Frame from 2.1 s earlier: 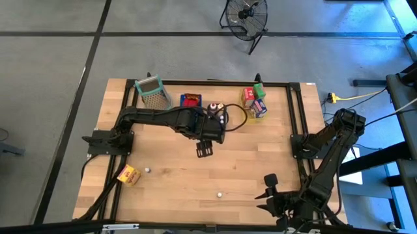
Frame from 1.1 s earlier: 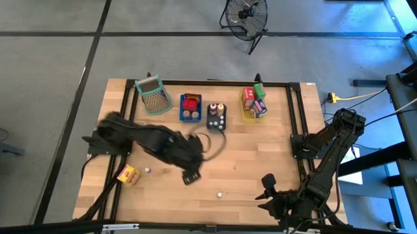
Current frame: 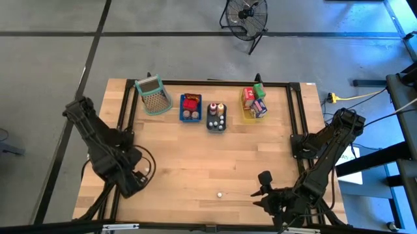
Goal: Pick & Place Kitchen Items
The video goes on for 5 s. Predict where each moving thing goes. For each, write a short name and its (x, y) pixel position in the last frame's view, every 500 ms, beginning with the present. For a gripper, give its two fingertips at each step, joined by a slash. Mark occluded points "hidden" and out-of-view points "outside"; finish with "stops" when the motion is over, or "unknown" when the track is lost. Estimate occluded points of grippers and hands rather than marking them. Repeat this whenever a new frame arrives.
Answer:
robot's left gripper: (124, 169)/(135, 178) (120, 176)/(131, 185) (122, 173)/(133, 182) (119, 169)/(130, 179) (120, 169)/(131, 178) (120, 170)/(131, 178) (120, 169)/(130, 177) (122, 171)/(132, 179) (120, 173)/(130, 180) (121, 179)/(125, 182) (126, 182)/(129, 185)

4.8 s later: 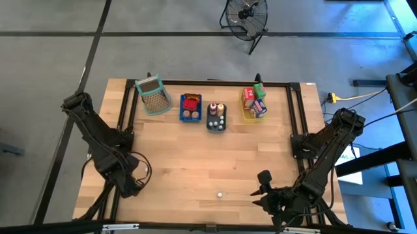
yellow box: hidden hidden (174, 157) (193, 156) (205, 156) (208, 156) stops
robot's left gripper: (122, 183)/(126, 186) (137, 180)/(141, 183) (157, 162)/(159, 166) (184, 154)/(184, 159) (201, 151)/(201, 156) (202, 152)/(202, 156) (202, 152)/(202, 157) (202, 154)/(201, 159) (202, 155)/(202, 160) (203, 155)/(203, 160) (205, 152)/(204, 157)
robot's right gripper: (252, 202)/(250, 195) (252, 201)/(250, 195) (237, 178)/(238, 171) (224, 176)/(225, 162) (212, 170)/(214, 154) (213, 184)/(212, 169) (214, 184)/(214, 166) (219, 189)/(216, 168) (212, 180)/(214, 159) (208, 169)/(211, 149) (205, 166)/(207, 147)

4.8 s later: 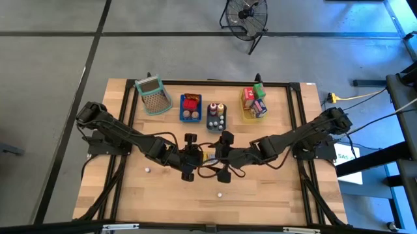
yellow box: (208, 157) (209, 157) (209, 157) (209, 157) (209, 157) (211, 158) (213, 159) (216, 160) (248, 146) (265, 122) (259, 117)
robot's left gripper: (204, 154)/(204, 159) (205, 152)/(204, 157) (205, 152)/(204, 157) (205, 152)/(204, 158) (206, 153)/(205, 159) (207, 157)/(205, 166) (207, 153)/(205, 165) (201, 147)/(200, 159) (195, 149)/(194, 160) stops
robot's right gripper: (206, 166)/(209, 147) (205, 167)/(206, 148) (205, 164)/(206, 151) (205, 161)/(206, 153) (205, 161)/(206, 154) (206, 162)/(206, 155) (206, 163)/(206, 156) (214, 165)/(214, 158) (245, 153)/(246, 147) (263, 126)/(268, 121) (257, 117)/(262, 114)

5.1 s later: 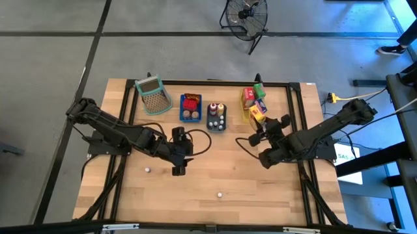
yellow box: (258, 116) (258, 112) (259, 108) (257, 106) (254, 105) (253, 104) (252, 103) stops
robot's right gripper: (255, 118)/(260, 114) (256, 113)/(262, 110) (256, 109)/(262, 107) (254, 106)/(260, 104) (251, 106)/(257, 105) (249, 106)/(255, 104) (250, 104)/(256, 102) (249, 103)/(255, 102) stops

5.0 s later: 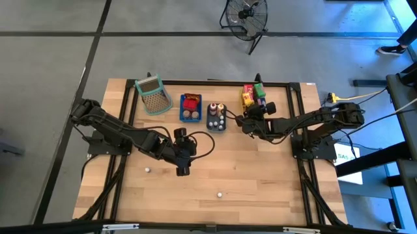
robot's left gripper: (195, 146)/(196, 158) (195, 146)/(196, 157) (195, 146)/(196, 158) (195, 146)/(196, 158) (194, 149)/(195, 160) (195, 155)/(196, 166) (196, 157)/(196, 169) (197, 157)/(198, 168) (211, 177)/(208, 188) (217, 183)/(213, 194) (220, 186)/(217, 197)
robot's right gripper: (247, 103)/(252, 101) (245, 104)/(253, 100) (246, 104)/(254, 100) (242, 111)/(250, 105) (239, 156)/(243, 145) (247, 190)/(244, 179) (241, 189)/(238, 178) (239, 196)/(234, 186) (244, 207)/(237, 196) (251, 218)/(244, 207) (260, 226)/(252, 215)

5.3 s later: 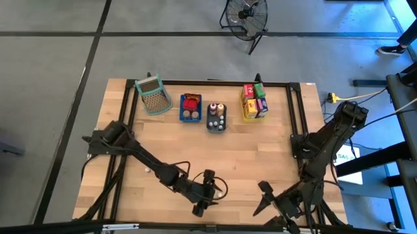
robot's right gripper: (261, 228)/(253, 216) (258, 233)/(250, 222) (258, 233)/(250, 222) (258, 233)/(250, 222) (258, 233)/(250, 221) (258, 233)/(250, 221) (258, 233)/(250, 221) (258, 233)/(250, 221) (258, 233)/(250, 221) (258, 233)/(250, 221) outside/(256, 227)

